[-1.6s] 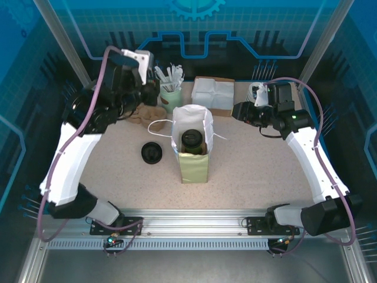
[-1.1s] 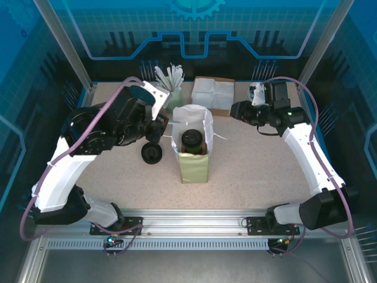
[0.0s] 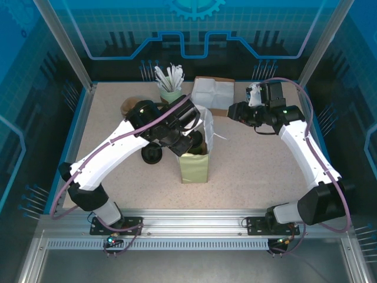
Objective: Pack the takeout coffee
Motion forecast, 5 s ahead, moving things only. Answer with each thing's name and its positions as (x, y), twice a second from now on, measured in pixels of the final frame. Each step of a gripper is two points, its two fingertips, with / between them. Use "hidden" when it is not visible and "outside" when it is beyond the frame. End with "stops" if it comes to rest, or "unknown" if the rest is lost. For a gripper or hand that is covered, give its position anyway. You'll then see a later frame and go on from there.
white paper-wrapped straw: (192, 129) (187, 134) (181, 139) stops
robot's left gripper: (181, 143)/(185, 147) (175, 133)/(186, 143) (140, 119)/(160, 126) (126, 118)/(152, 124) (119, 122)/(146, 127) (119, 126)/(146, 130) stops
robot's right gripper: (228, 114)/(235, 116) (221, 115)/(229, 117) (214, 101)/(223, 102) (208, 92)/(217, 93) (205, 98)/(215, 97) (207, 97)/(219, 95) (210, 99)/(220, 97) (212, 98)/(218, 98) (212, 96)/(217, 95) (210, 92)/(218, 91) (211, 92)/(219, 92)

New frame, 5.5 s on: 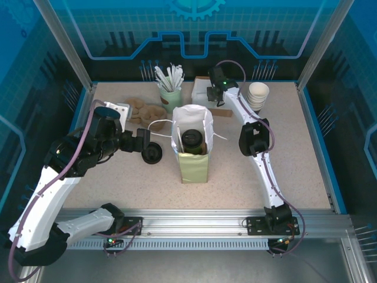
white paper napkin: (212, 94) (212, 94) (212, 94) (207, 87) (201, 81) (196, 74) (179, 113) (181, 126) (184, 128) (187, 130) (190, 133)
robot's left gripper: (119, 128)/(145, 133) (118, 128)/(144, 133) (118, 129)/(144, 133) (119, 129)/(145, 133) (120, 129)/(146, 133) (118, 127)/(144, 130) (120, 123)/(146, 125) (121, 123)/(147, 125) stops
robot's right gripper: (212, 96)/(219, 96) (212, 97)/(218, 96) (215, 97)/(216, 97) (216, 86)/(216, 86) (217, 55)/(217, 55) (210, 70)/(210, 70) (188, 106)/(188, 106) (193, 121)/(193, 121) (199, 131)/(199, 131) (203, 138)/(203, 138) (203, 140)/(203, 140)

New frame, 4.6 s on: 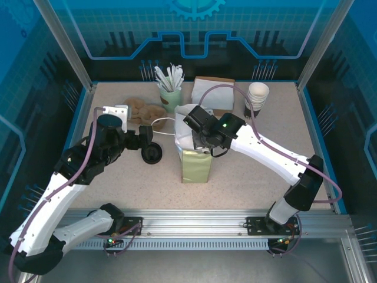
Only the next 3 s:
white paper napkin: (188, 130) (190, 134) (193, 137) stops
robot's left gripper: (122, 125)/(148, 127) (122, 126)/(147, 128) (122, 127)/(147, 129) (121, 115)/(146, 116) (110, 115)/(134, 111) (106, 138)/(127, 132) (113, 136)/(132, 131)
robot's right gripper: (204, 138)/(204, 138) (202, 140)/(202, 140) (190, 126)/(200, 125) (199, 106)/(211, 103) (256, 119)/(277, 120) (254, 141)/(276, 143) (244, 133)/(265, 131)

